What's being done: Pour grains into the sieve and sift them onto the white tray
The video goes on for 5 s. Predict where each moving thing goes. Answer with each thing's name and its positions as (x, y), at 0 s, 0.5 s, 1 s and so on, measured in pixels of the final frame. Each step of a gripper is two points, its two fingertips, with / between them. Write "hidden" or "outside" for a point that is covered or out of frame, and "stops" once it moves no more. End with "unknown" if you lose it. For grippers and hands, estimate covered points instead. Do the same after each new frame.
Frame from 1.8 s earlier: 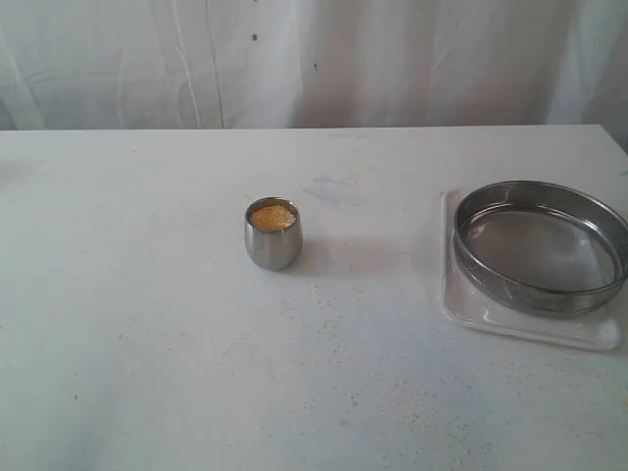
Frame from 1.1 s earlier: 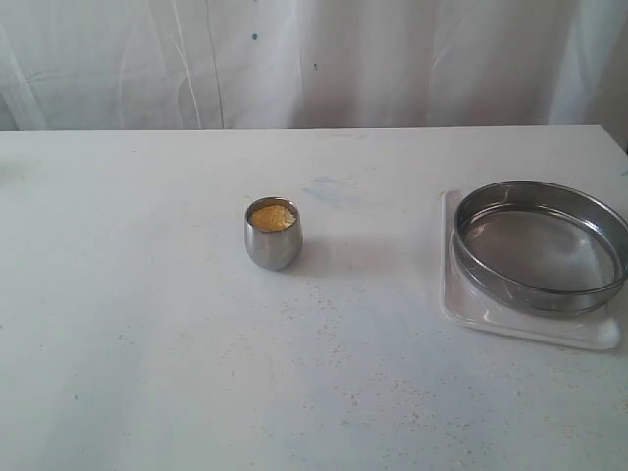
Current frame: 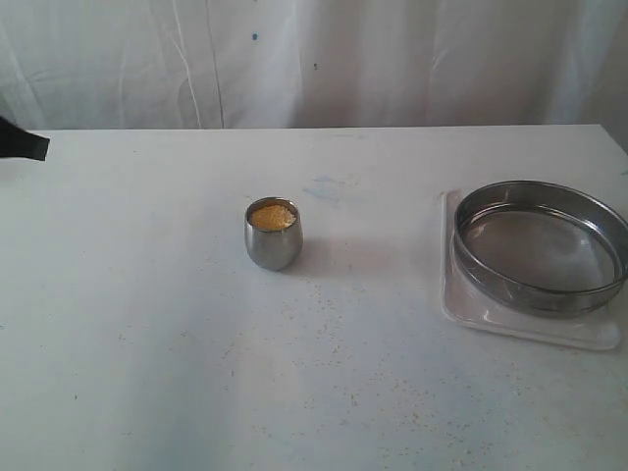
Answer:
robot's left gripper: outside/(1, 129) (37, 196)/(41, 195) (172, 250)/(177, 256) (150, 277)/(193, 339) (189, 245)/(226, 310) (207, 212)/(240, 276) (229, 234)/(251, 291) (231, 225)/(256, 277) (221, 208)/(254, 255) (224, 213)/(256, 271) (238, 205)/(274, 254)

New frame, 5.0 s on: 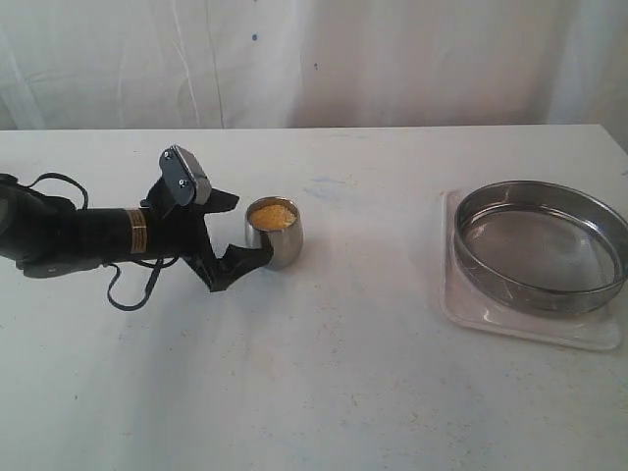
small steel cup: (274, 234) (275, 233) (276, 233) (281, 231) (286, 227) (285, 221) (287, 213) (334, 190) (448, 155) (499, 151) (492, 168)
yellow grains: (273, 220) (274, 220) (275, 221) (280, 219) (286, 215) (282, 209) (284, 202) (331, 179) (445, 145) hidden hidden
robot's left gripper: (238, 205)/(274, 254) (269, 222)/(300, 272) (283, 214)/(315, 263) (287, 214)/(322, 261) (292, 220)/(321, 257) (289, 214)/(322, 245) (289, 213)/(321, 244) (318, 192)/(349, 233) (458, 145)/(501, 197) (473, 154)/(521, 206) (466, 156)/(511, 208)

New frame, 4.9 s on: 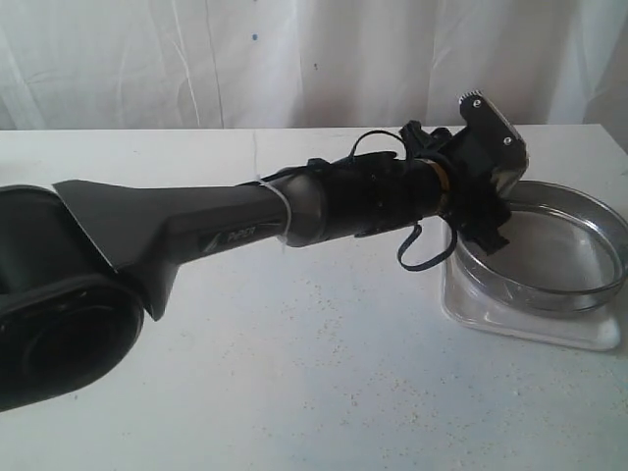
small steel cup: (493, 165) (490, 180) (488, 190) (494, 185) (512, 184) (511, 194) (500, 194) (493, 193) (508, 163) (496, 127) (402, 153)
yellow grains: hidden hidden hidden (511, 188) (529, 241) (525, 259) (518, 262) stops
robot's left gripper: (468, 151)/(517, 201) (481, 172)/(507, 235) (474, 160)/(491, 223) (488, 148)/(488, 214) (511, 131)/(493, 197) (525, 144)/(486, 200) (514, 146)/(462, 190) (516, 150)/(455, 183) (539, 144)/(472, 174) (515, 34)/(524, 108) (492, 34)/(556, 74)

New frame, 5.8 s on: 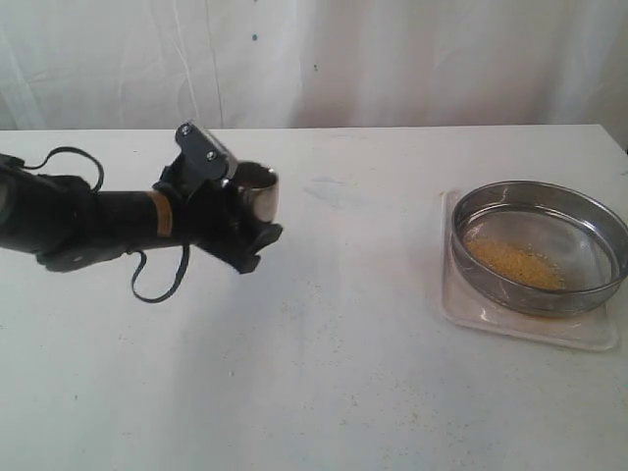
small steel cup: (252, 194) (228, 219) (224, 225) stops
robot's left gripper: (249, 193)/(291, 228) (211, 214)/(258, 239) (214, 217)/(268, 240) (194, 165)/(259, 188) (72, 103)/(158, 131) outside outside outside outside outside outside

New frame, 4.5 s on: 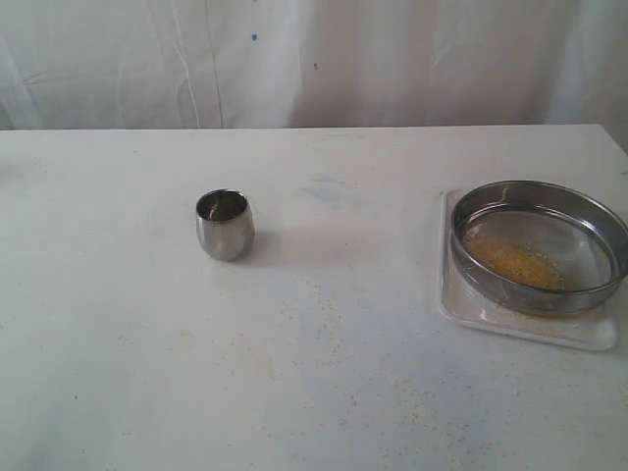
robot's right gripper: outside outside outside outside outside outside outside (618, 248)/outside (615, 263)/outside (614, 280)/(624, 282) outside

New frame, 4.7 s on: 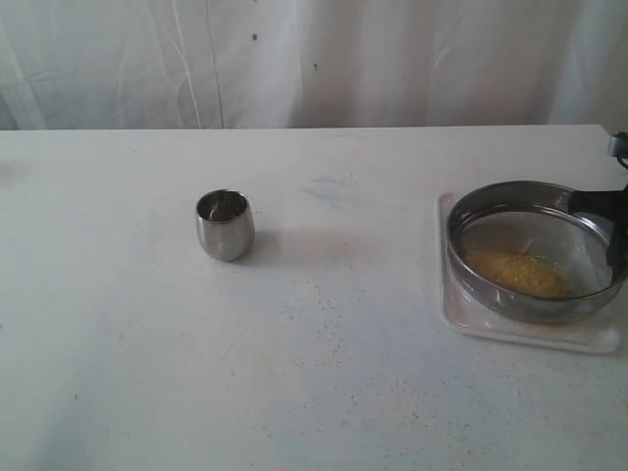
round metal sieve: (536, 251) (542, 244) (547, 238) (545, 233) (539, 230) (533, 233) (537, 223) (536, 231) (537, 226) (538, 216) (533, 231)
robot's right gripper: (618, 268)/(626, 270) outside (622, 276)/outside (623, 266)/outside (609, 261)/(617, 265) (603, 263)/(610, 266) (605, 258)/(612, 261) (613, 241)/(621, 244) (612, 254)/(620, 256) (610, 243)/(616, 245) (610, 251)/(614, 252)

